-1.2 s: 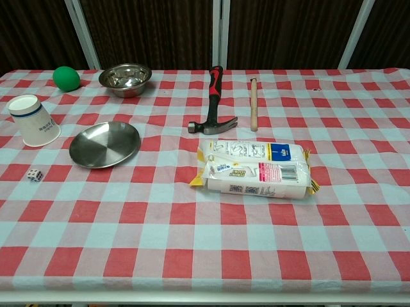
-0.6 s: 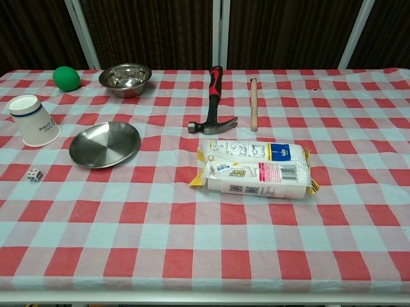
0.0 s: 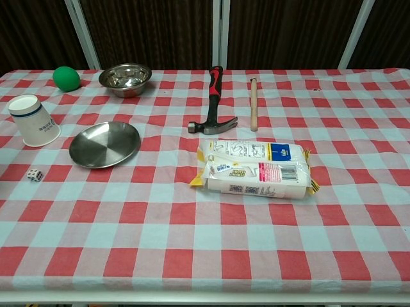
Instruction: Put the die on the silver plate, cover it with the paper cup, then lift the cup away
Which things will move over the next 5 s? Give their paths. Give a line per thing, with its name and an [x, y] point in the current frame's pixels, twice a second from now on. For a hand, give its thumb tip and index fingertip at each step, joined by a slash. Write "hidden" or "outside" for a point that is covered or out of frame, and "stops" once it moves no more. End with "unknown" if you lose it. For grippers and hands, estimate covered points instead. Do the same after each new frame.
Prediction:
white die: [35, 175] [35, 175] [36, 176] [57, 159] [84, 144] [94, 148] [94, 148] [94, 148] [94, 148] [94, 148] hidden
white paper cup: [34, 121] [34, 121] [34, 121] [34, 121] [34, 121] [34, 121] [34, 121] [34, 121] [35, 117] [66, 119] [89, 128]
black five-fingered robot hand: outside [18, 169]/[26, 150] [31, 180]/[39, 166] [54, 164]/[61, 153] [74, 141]/[83, 120] [52, 124]/[65, 85] [10, 118]/[13, 83] [29, 126]/[28, 94] [38, 121]/[33, 93] [68, 121]/[68, 95] [90, 130]/[92, 103]

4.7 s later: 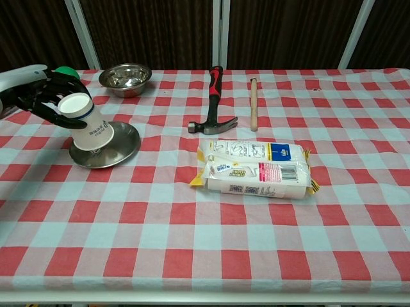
white die: [94, 148] hidden hidden hidden hidden hidden hidden hidden hidden hidden [85, 130]
white paper cup: [86, 122] [90, 131] [97, 132] [103, 133] [91, 127] [86, 124] [92, 130] [95, 133] [87, 125] [79, 121] [52, 98]
silver plate: [105, 145] [101, 143] [103, 144] [102, 142] [97, 139] [97, 141] [98, 142] [95, 141] [93, 140] [89, 138] [87, 137]
black five-fingered robot hand: [86, 125]/[90, 98] [93, 133]/[94, 107] [99, 134]/[100, 107] [105, 136]/[107, 108] [94, 130]/[94, 102] [89, 127]/[89, 100] [95, 133]/[96, 106] [97, 138]/[100, 109] [90, 129]/[90, 102] [82, 123]/[81, 97] [56, 99]/[48, 72]

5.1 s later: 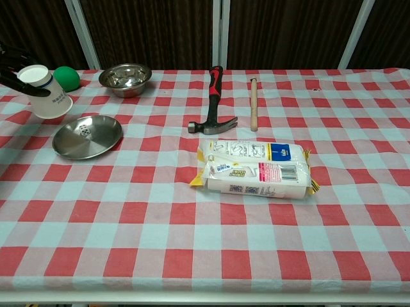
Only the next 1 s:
white paper cup: [45, 92] [49, 107] [49, 107]
black five-fingered robot hand: [50, 93]/[40, 66] [39, 89]/[33, 61] outside

